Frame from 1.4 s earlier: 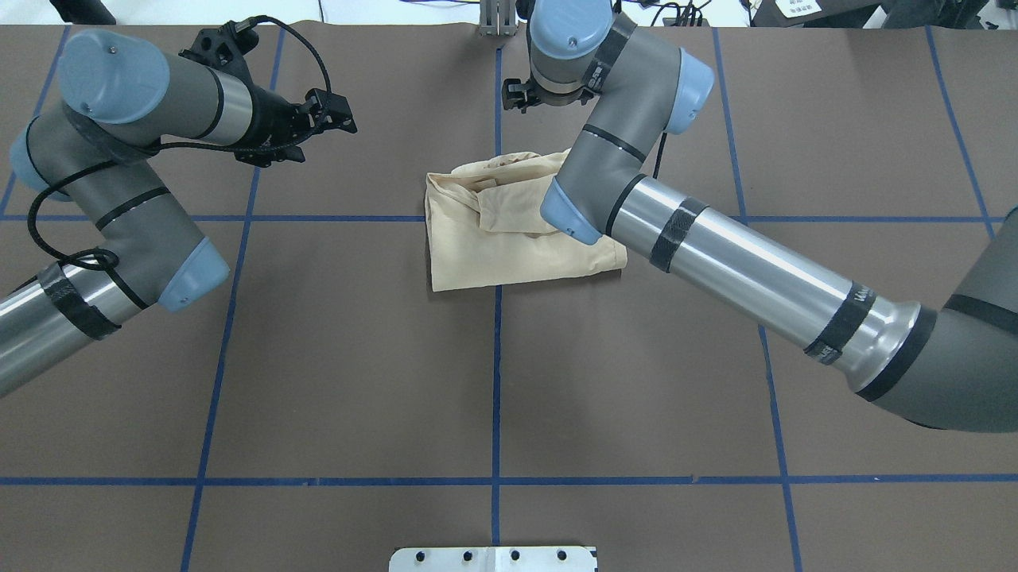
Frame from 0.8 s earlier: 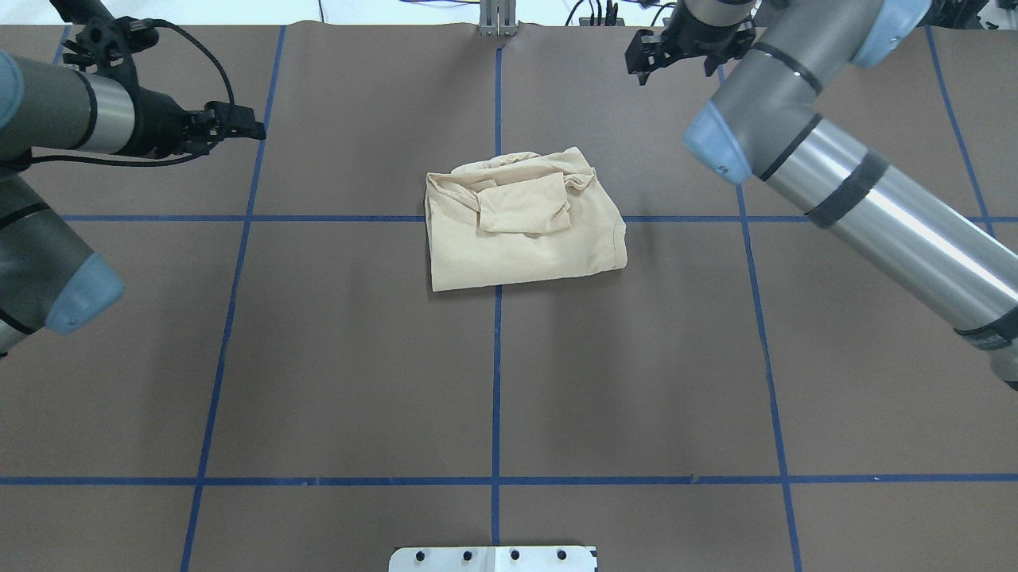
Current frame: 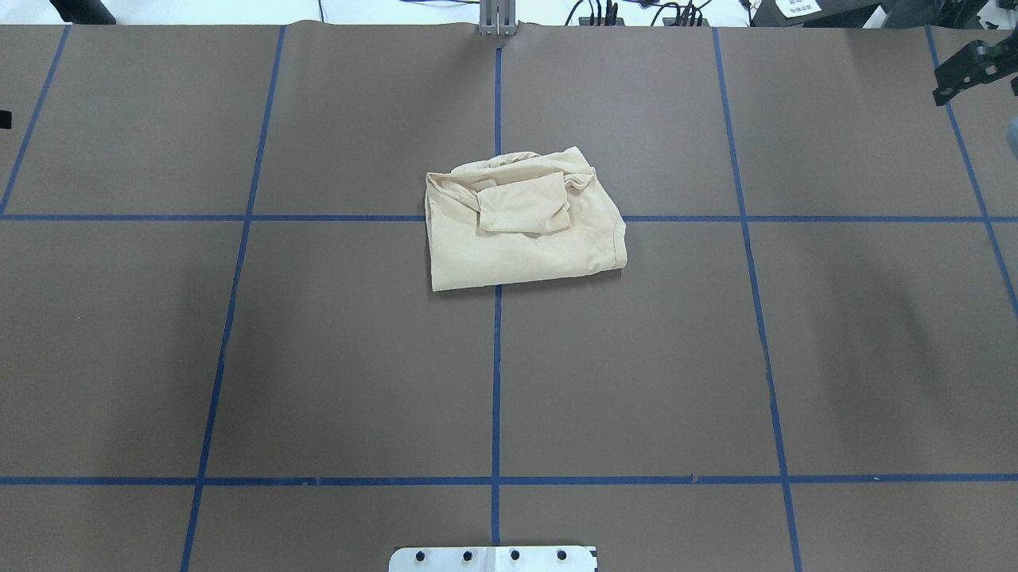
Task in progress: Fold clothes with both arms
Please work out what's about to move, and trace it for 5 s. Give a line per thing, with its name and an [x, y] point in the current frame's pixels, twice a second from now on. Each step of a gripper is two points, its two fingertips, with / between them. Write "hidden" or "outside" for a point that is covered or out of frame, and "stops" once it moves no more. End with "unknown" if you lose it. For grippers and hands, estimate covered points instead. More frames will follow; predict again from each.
robot's left gripper: outside/[8, 121] outside outside outside outside stops
robot's right gripper: [940, 100]/[1012, 91] outside outside outside outside outside outside outside stops

